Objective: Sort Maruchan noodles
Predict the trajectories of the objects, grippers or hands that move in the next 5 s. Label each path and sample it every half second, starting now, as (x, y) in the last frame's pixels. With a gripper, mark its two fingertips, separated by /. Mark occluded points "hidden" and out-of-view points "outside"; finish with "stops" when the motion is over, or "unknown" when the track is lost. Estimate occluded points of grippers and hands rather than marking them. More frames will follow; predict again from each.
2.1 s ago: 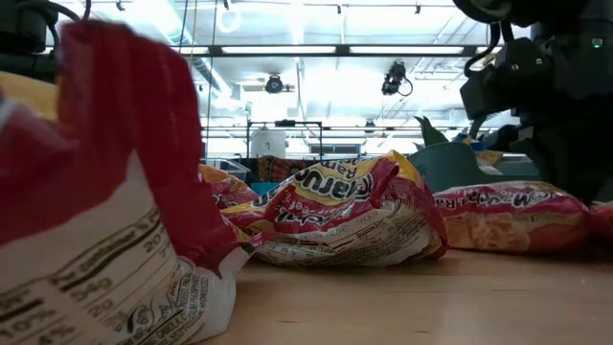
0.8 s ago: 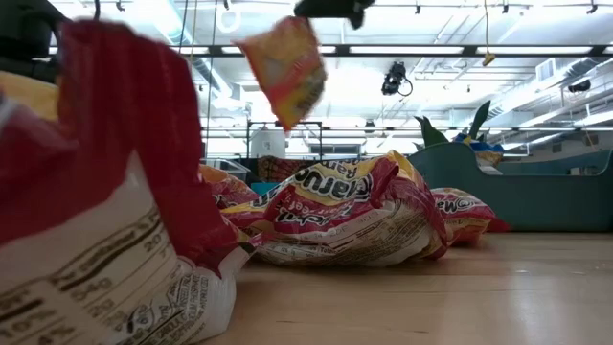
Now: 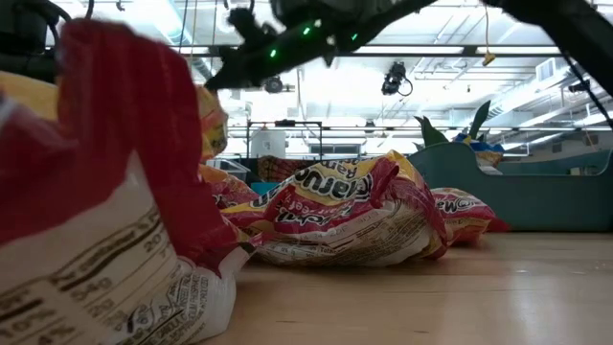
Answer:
robot's left gripper: (173, 117)/(171, 107) (172, 125)/(172, 115) (172, 125)/(172, 116) (172, 124)/(172, 116) (172, 124)/(172, 114) (162, 65)/(151, 46) (169, 78)/(160, 60) (177, 84)/(170, 69) (180, 71)/(176, 64) (180, 69)/(176, 63) (180, 80)/(176, 73)
robot's right gripper: (205, 83)/(206, 83) (229, 140)/(231, 140) (230, 138)/(236, 136) (259, 95)/(264, 96) (357, 114)/(358, 110) (339, 99)/(336, 99) (408, 112)/(397, 117) (572, 158)/(549, 169) outside outside outside

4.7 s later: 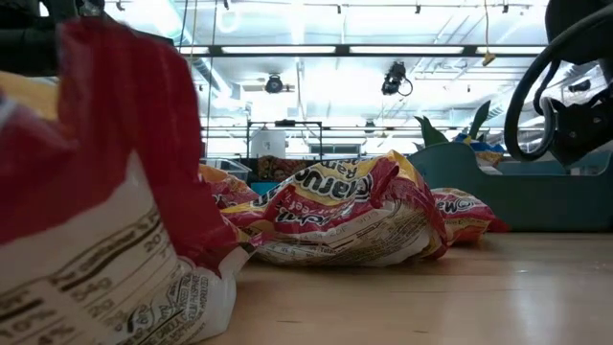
orange and red noodle packet: hidden hidden (450, 129) (359, 92) (243, 79) (209, 117) (212, 167) (213, 177) stops
robot's left gripper: (180, 71)/(176, 63) (180, 82)/(176, 73) (180, 82)/(176, 72) (180, 81)/(176, 68) (165, 107)/(155, 89) (151, 89)/(136, 69) (159, 104)/(148, 87) (166, 112)/(159, 98) (174, 100)/(170, 90) (175, 66)/(171, 59) (174, 58)/(171, 53)
robot's right gripper: outside outside (482, 128)/(482, 128) (318, 25)/(318, 25) (232, 7)/(232, 7) (189, 62)/(189, 62) (235, 111)/(239, 114) (280, 82)/(282, 86) (333, 151)/(329, 153) (312, 151)/(308, 158) (329, 208)/(321, 208)

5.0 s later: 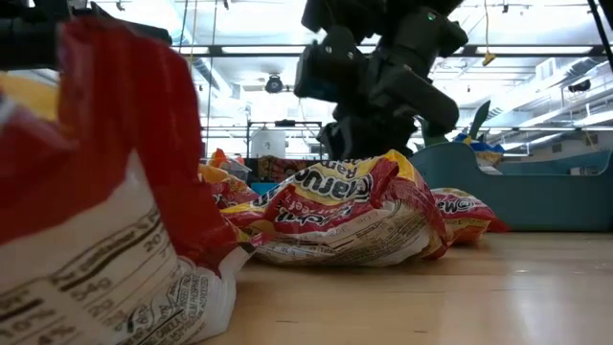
dark red Maruchan noodle packet: (434, 217) (434, 217) (434, 217) (434, 217) (401, 209) (339, 165) (319, 139) (310, 128) hidden hidden hidden
robot's left gripper: (174, 58)/(171, 53) (174, 60)/(171, 54) (175, 67)/(171, 61) (175, 70)/(171, 63) (175, 71)/(171, 64) stops
robot's right gripper: (331, 209)/(323, 209) (328, 208)/(324, 209) (328, 205)/(320, 209) (339, 224)/(333, 224) (326, 209)/(326, 209) (303, 116)/(303, 116) (310, 91)/(310, 91) (302, 84)/(302, 84) (269, 98)/(270, 98) (333, 164)/(333, 163) (343, 182)/(345, 181)

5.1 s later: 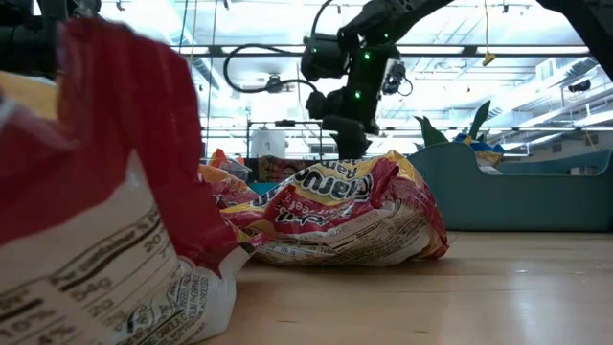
dark red Maruchan noodle packet: (213, 203) (213, 203) (213, 203) (213, 203) (213, 203) (213, 203) hidden hidden hidden hidden (267, 118)
dark red Maruchan noodle packet: (101, 196) (101, 196) (101, 196) (101, 196) (101, 196) (101, 196) (110, 196) (117, 196) stops
robot's left gripper: (175, 76)/(171, 69) (175, 76)/(171, 70) (175, 77)/(171, 70) (176, 77)/(171, 70) (175, 70)/(171, 62) (175, 62)/(171, 53) (175, 60)/(171, 53) (176, 63)/(172, 55) stops
robot's right gripper: (342, 177)/(344, 176) (301, 159)/(305, 158) (327, 191)/(331, 191) (267, 141)/(269, 145) (272, 113)/(271, 123) (248, 181)/(248, 190) (243, 177)/(242, 185) (229, 223)/(228, 226) (215, 213)/(216, 214) (212, 202)/(212, 202) (246, 106)/(246, 106)

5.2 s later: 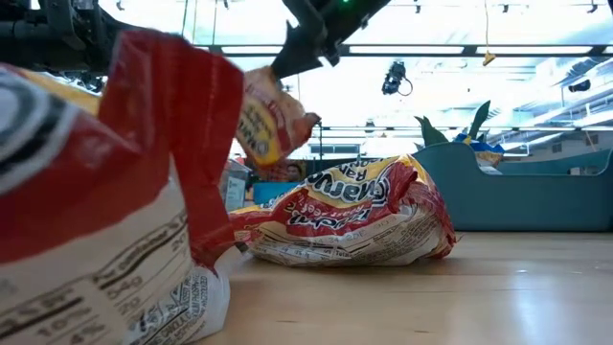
dark red Maruchan noodle packet: (267, 118) (280, 138) (293, 159) (306, 179) (303, 188) (301, 193) hidden hidden hidden hidden (308, 196)
robot's left gripper: (176, 66)/(172, 58) (176, 67)/(172, 59) (176, 67)/(172, 60) (176, 68)/(173, 61) (176, 67)/(173, 60) (176, 70)/(173, 63) (177, 73)/(175, 66) (177, 73)/(175, 66) (177, 70)/(175, 63) (177, 71)/(175, 63) (177, 79)/(177, 72)
robot's right gripper: (266, 78)/(267, 78) (284, 119)/(284, 119) (292, 145)/(292, 145) (343, 181)/(343, 181) (283, 127)/(285, 128) (295, 197)/(297, 197) (279, 127)/(282, 128) (275, 116)/(275, 121) (272, 99)/(273, 124) (212, 111)/(216, 134) (212, 215)/(203, 228)

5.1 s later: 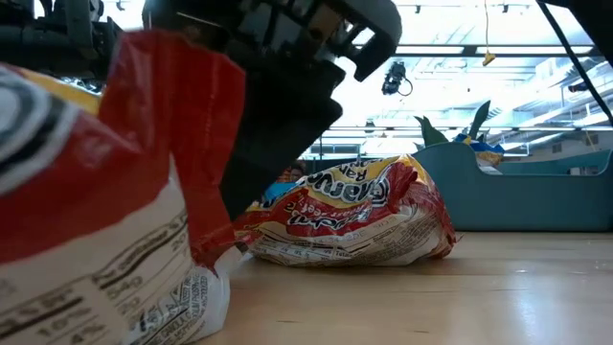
dark red Maruchan noodle packet: (308, 196) hidden hidden (308, 196) (308, 196) (308, 196) (308, 196) (320, 198) stops
dark red Maruchan noodle packet: (346, 214) (352, 213) (341, 186) (332, 112) (374, 154) (354, 165) (326, 170) (350, 176) (350, 179) stops
small blue plastic bin: (325, 205) hidden (325, 205) (325, 205) (325, 205) (325, 205) (325, 205) (337, 206) stops
robot's right gripper: (217, 221)/(206, 232) (252, 251)/(242, 250) (274, 179)/(274, 179) (318, 82)/(318, 82) (353, 126)/(353, 125) (310, 150)/(310, 149) (283, 153)/(283, 153) (329, 190)/(329, 189) (307, 153)/(311, 154) (329, 189)/(332, 188) (329, 171)/(335, 170)

